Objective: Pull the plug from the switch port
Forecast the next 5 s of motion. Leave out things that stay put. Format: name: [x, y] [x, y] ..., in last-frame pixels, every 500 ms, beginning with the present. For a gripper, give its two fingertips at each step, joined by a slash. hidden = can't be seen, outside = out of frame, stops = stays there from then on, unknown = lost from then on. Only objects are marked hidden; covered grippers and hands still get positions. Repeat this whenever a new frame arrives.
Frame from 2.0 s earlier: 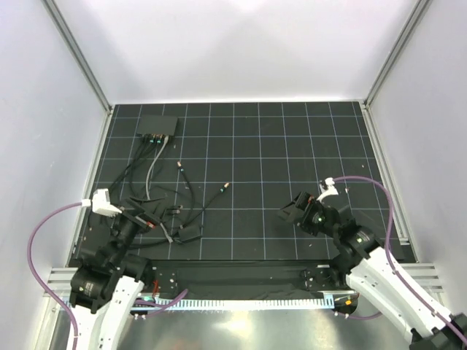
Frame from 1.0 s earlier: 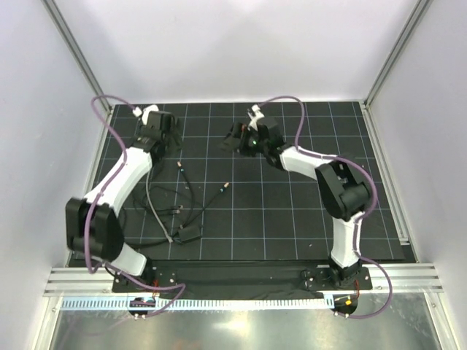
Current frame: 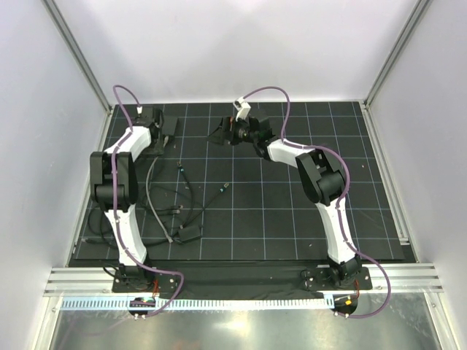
black network switch: [158, 125] [157, 127] [159, 135] [163, 146] stops
gray ethernet cable: [149, 191] [150, 194] [158, 204] [167, 217] stops
short black ethernet cable: [132, 189] [132, 190] [135, 199] [139, 211] stops
short black ethernet cable: [136, 187] [137, 188] [141, 197] [147, 209] stops
black power adapter: [189, 233] [191, 233] [198, 235] [207, 238] stops
robot's left gripper: [143, 156]/[155, 155] [151, 162]/[151, 162] [156, 177]/[156, 177] [154, 178]/[171, 172] [134, 156]/[142, 151] [138, 152]/[144, 148] [143, 161]/[147, 156] [145, 161]/[148, 155] stops
robot's right gripper: [208, 138]/[220, 136] [205, 136]/[220, 136] [200, 140]/[215, 141] [192, 144]/[205, 144] [186, 141]/[199, 140] [178, 147]/[188, 146] [174, 146]/[182, 146] [170, 144]/[177, 144] stops

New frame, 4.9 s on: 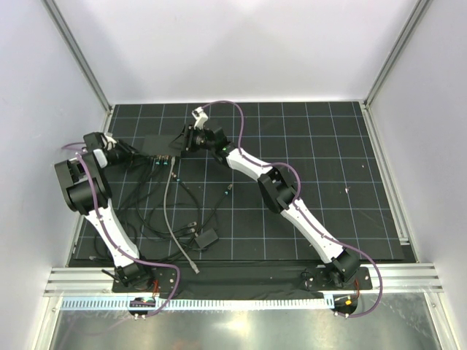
gray ethernet cable: [167, 217] [167, 216] [166, 215] [166, 215] [166, 215] [165, 215] [166, 215] [166, 215] [166, 215] [166, 215] [179, 213]
short black ethernet cable: [139, 211] [139, 210] [139, 209] [139, 209] [138, 211] [136, 209] [141, 199] [145, 195] [146, 194] [144, 190] [163, 159]
robot's left gripper: [146, 160]/[148, 155] [149, 159]/[150, 156] [150, 157]/[151, 155] [149, 158]/[150, 156] [147, 162]/[148, 161] [125, 159]/[126, 158] [145, 126]/[146, 125] [152, 124]/[153, 123] [155, 123]/[156, 122] [134, 131]/[149, 118] [102, 139]/[119, 125]
robot's right gripper: [170, 146]/[176, 146] [170, 146]/[176, 146] [170, 146]/[176, 146] [170, 145]/[176, 145] [170, 145]/[176, 146] [171, 145]/[176, 145] [175, 152]/[186, 151] [165, 163]/[168, 156] [146, 181]/[148, 177] [146, 170]/[146, 170] [174, 93]/[174, 93]

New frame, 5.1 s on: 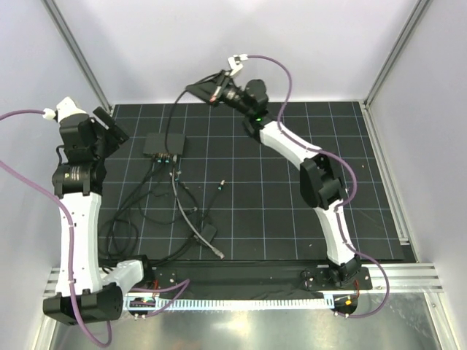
gray ethernet cable: [183, 213] [199, 204] stops
short black ethernet cable: [169, 151] [174, 136] [214, 124] [251, 114] [268, 117] [281, 120] stops
robot's left gripper: [105, 141]/[122, 127] [118, 147]/[134, 135] [128, 143]/[142, 133] [140, 142]/[149, 134] [138, 142]/[145, 134] [133, 148]/[140, 140] [141, 158]/[146, 150] [144, 157]/[148, 150] [146, 159]/[150, 152] [149, 160]/[152, 152] [153, 158]/[155, 152]
robot's right gripper: [188, 88]/[188, 88] [201, 93]/[201, 93] [210, 106]/[210, 106] [267, 99]/[267, 99] [280, 115]/[283, 122] [254, 112]/[273, 119] [201, 118]/[215, 119] [174, 148]/[180, 147] [177, 143]/[180, 143] stops

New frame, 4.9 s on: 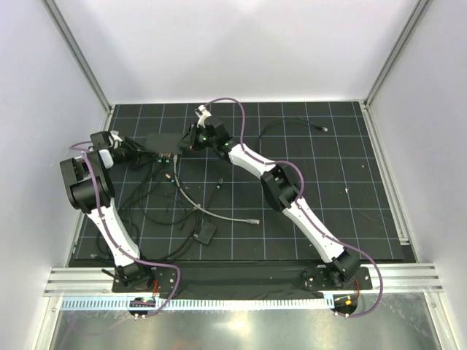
short black ethernet cable: [144, 208] [144, 208] [144, 208] [144, 208] [144, 208] [145, 215] [142, 218] [140, 204] [141, 196] [139, 206] [139, 206]
robot's left gripper: [152, 158]/[154, 152] [154, 158]/[155, 154] [154, 157]/[155, 155] [155, 156]/[155, 155] [154, 158]/[155, 157] [153, 164]/[154, 162] [150, 167]/[151, 166] [143, 143]/[144, 142] [143, 129]/[143, 129] [143, 127]/[143, 127] [134, 159]/[145, 146]
robot's right gripper: [178, 146]/[180, 146] [178, 145]/[180, 146] [178, 145]/[180, 146] [179, 145]/[180, 145] [179, 145]/[180, 145] [179, 145]/[180, 145] [179, 145]/[180, 145] [175, 146]/[184, 146] [155, 151]/[155, 146] [147, 171]/[150, 166] [168, 150]/[177, 147]

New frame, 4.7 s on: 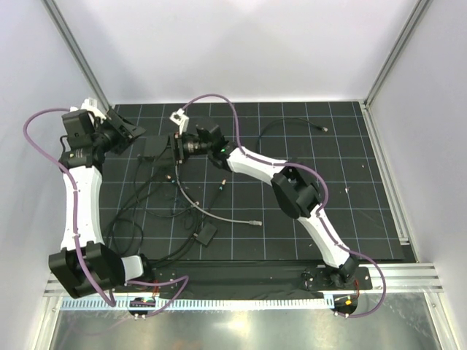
short black ethernet cable: [139, 206] [139, 206] [139, 206] [140, 205] [143, 196] [143, 174] [147, 162] [169, 167] [186, 170] [213, 151] [250, 118]
robot's left gripper: [136, 138]/[143, 129] [136, 177]/[146, 165] [133, 181]/[142, 169] [129, 184]/[139, 172] [138, 179]/[138, 179] [123, 149]/[123, 149] [139, 132]/[139, 132] [167, 138]/[167, 138] [181, 139]/[181, 139] [180, 140]/[191, 136] [162, 143]/[173, 138]
robot's right gripper: [155, 163]/[161, 159] [176, 144]/[187, 142] [182, 139]/[202, 136] [183, 146]/[201, 141] [172, 148]/[184, 146] [164, 149]/[176, 148] [173, 135]/[186, 133] [181, 120]/[190, 121] [178, 121]/[184, 123] [188, 119]/[188, 119] [268, 99]/[268, 99]

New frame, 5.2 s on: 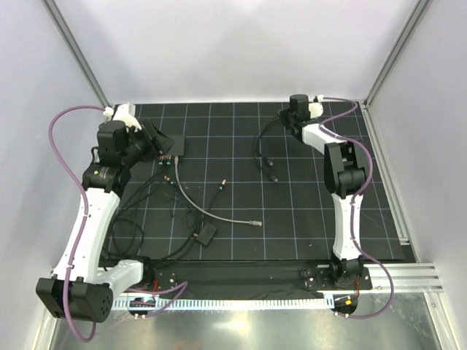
robot's left gripper: [160, 145]/[172, 140] [160, 147]/[172, 142] [149, 150]/[163, 143] [143, 153]/[150, 145] [153, 151]/[156, 146] [155, 157]/[157, 153] [157, 162]/[160, 157] [159, 162]/[162, 157] [162, 159]/[163, 157] stops
robot's right gripper: [280, 113]/[280, 114] [289, 110]/[292, 117] [289, 114]/[301, 127] [211, 121]/[228, 124] [178, 141]/[187, 141] [170, 145]/[178, 145] stops

